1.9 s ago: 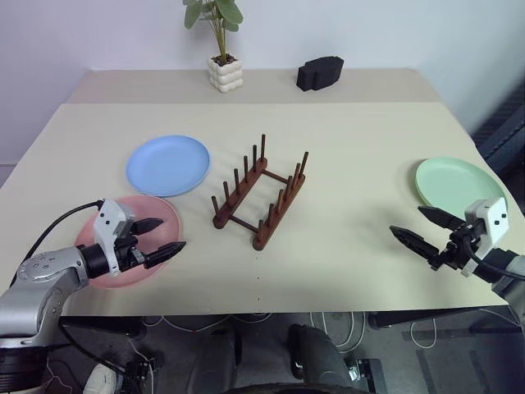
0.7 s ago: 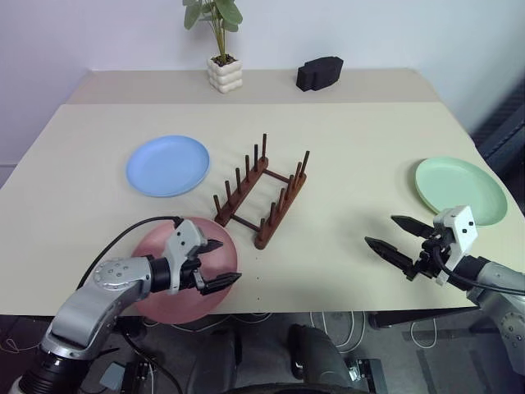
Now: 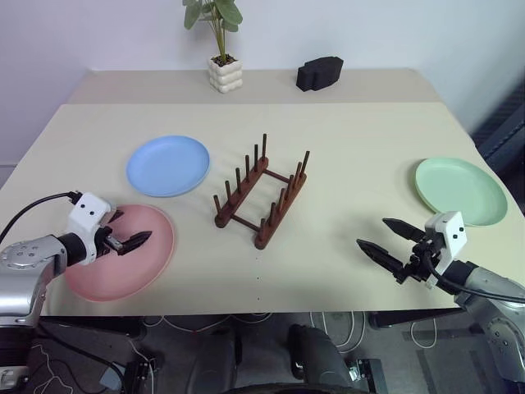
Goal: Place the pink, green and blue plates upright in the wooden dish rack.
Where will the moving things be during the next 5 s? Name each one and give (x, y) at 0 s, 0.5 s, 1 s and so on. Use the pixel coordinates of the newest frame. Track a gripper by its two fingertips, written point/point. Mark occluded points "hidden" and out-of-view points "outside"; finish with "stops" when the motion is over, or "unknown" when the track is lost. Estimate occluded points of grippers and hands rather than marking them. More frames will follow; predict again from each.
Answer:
wooden dish rack: (262, 195) (262, 195) (262, 195) (263, 194) (273, 191) (293, 197) (313, 202) (317, 204) (317, 202) (315, 195) (312, 182)
left gripper: (153, 231)/(124, 212) (190, 242)/(171, 214) (253, 271)/(235, 238) (269, 254)/(250, 230) (264, 243)/(255, 232) (269, 241)/(263, 226) (273, 239)/(272, 220) (258, 239)/(257, 232) (277, 243)/(276, 240) (278, 230)/(276, 227) (271, 212)/(270, 210)
right gripper: (356, 240)/(382, 219) (358, 243)/(383, 223) (362, 244)/(389, 223) (365, 242)/(393, 221) (365, 239)/(393, 218) (363, 242)/(392, 222) (362, 244)/(391, 225) (374, 246)/(382, 240) (367, 246)/(369, 242) (361, 233)/(363, 231) (356, 217)/(359, 214)

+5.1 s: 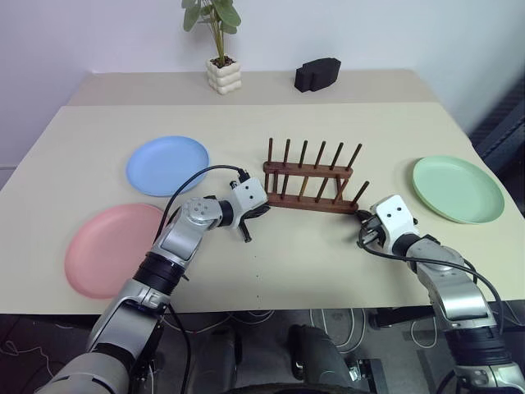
pink plate: (121, 251) (121, 251) (120, 252) (116, 254) (110, 256) (112, 254) (124, 250) (161, 169) (244, 89) (299, 71) (285, 73)
left gripper: (270, 209)/(268, 206) (272, 220)/(271, 217) (252, 216)/(248, 208) (218, 206)/(208, 187) (114, 227)/(80, 216) (99, 240)/(75, 238) (93, 236)/(89, 233) (118, 152)/(114, 149) (194, 64)/(189, 61) (248, 37)/(241, 35) (235, 47)/(230, 45)
right gripper: (355, 213)/(358, 211) (346, 226)/(349, 222) (349, 228)/(352, 222) (345, 240)/(356, 226) (313, 252)/(330, 217) (311, 257)/(326, 222) (304, 255)/(320, 217) (299, 238)/(316, 200) (286, 187)/(304, 139) (274, 170)/(285, 125) (284, 146)/(280, 138)

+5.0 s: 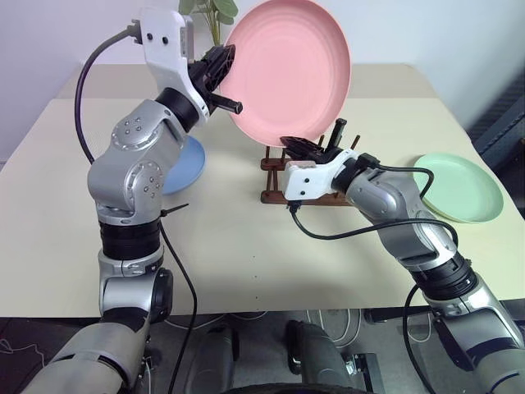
pink plate: (285, 73) (327, 59) (358, 72) (366, 94) (368, 117) (370, 127) (361, 146) stops
left gripper: (235, 47)/(230, 45) (203, 19)/(159, 18) (235, 161)/(208, 138) (262, 238)/(247, 203) (270, 241)/(255, 205) (271, 240)/(256, 204) (270, 236)/(254, 199) (213, 162)/(184, 149) (213, 179)/(187, 161) (247, 217)/(228, 187) (264, 238)/(250, 202)
right gripper: (284, 146)/(280, 138) (310, 126)/(309, 118) (346, 114)/(359, 112) (362, 119)/(382, 119) (369, 130)/(387, 130) (377, 130)/(392, 131) (390, 113)/(402, 114) (381, 114)/(421, 74) (378, 166)/(412, 125) (419, 193)/(454, 161) (432, 208)/(461, 188)

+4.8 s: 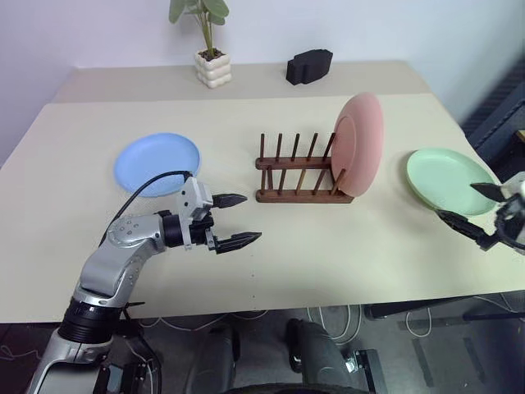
green plate: (454, 182) (457, 182) (475, 169) hidden (328, 54) (326, 83) (325, 110) (320, 132) (318, 143) stops
left gripper: (262, 234)/(248, 198) (266, 244)/(253, 207) (267, 244)/(254, 207) (253, 220)/(236, 185) (240, 208)/(220, 177) (238, 212)/(218, 181) (239, 214)/(220, 182) (241, 213)/(221, 182) (242, 212)/(222, 181) (214, 175)/(185, 154) (161, 160)/(132, 154)
right gripper: (435, 210)/(470, 185) (428, 205)/(447, 192) (439, 196)/(447, 188) (425, 76)/(437, 74) (360, 33)/(382, 33) (327, 75)/(348, 78) (327, 96)/(343, 99) (324, 105)/(338, 108) (322, 99)/(335, 101) (302, 122)/(328, 91) (275, 155)/(302, 105)

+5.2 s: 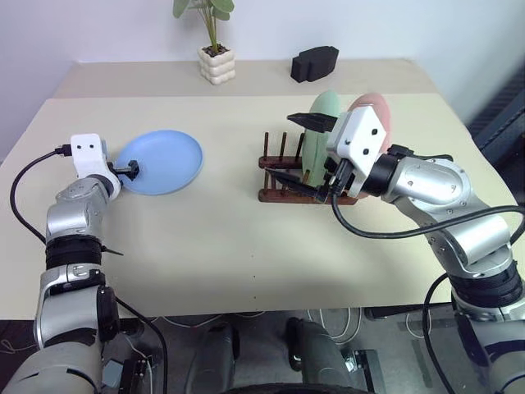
blue plate: (159, 163) (158, 163) (194, 129) (247, 76) (260, 75) (265, 67) (281, 4) (272, 67) (288, 107) stops
left gripper: (135, 163)/(109, 163) (124, 165)/(118, 162) (152, 111)/(146, 109) (193, 38)/(186, 39) (204, 26)/(192, 25) (130, 0)/(74, 0) (184, 139)/(148, 123) (217, 190)/(192, 162) (224, 196)/(199, 168) (229, 198)/(204, 170) (231, 201)/(208, 172)
right gripper: (265, 168)/(286, 117) (262, 184)/(281, 131) (261, 175)/(278, 123) (259, 154)/(271, 103) (255, 142)/(255, 123) (257, 135)/(253, 125) (258, 34)/(289, 31) (263, 66)/(287, 71) (281, 91)/(297, 95) stops

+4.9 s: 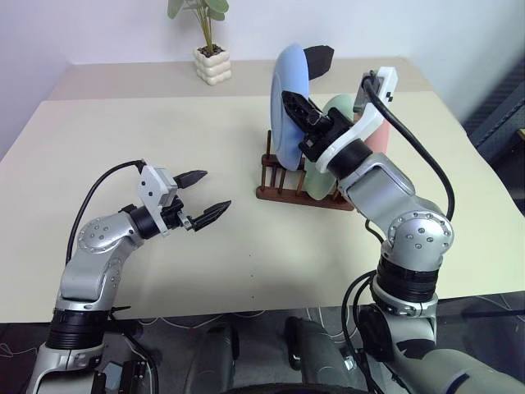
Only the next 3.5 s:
blue plate: (290, 107) (293, 104) (296, 106) (293, 116) (286, 136) (279, 150) (278, 144) (284, 144)
right gripper: (282, 91)/(299, 94) (287, 84)/(302, 87) (292, 81)/(306, 84) (288, 82)/(303, 85) (281, 82)/(296, 84) (275, 81)/(289, 81) (276, 63)/(290, 66) (386, 57)/(437, 27)

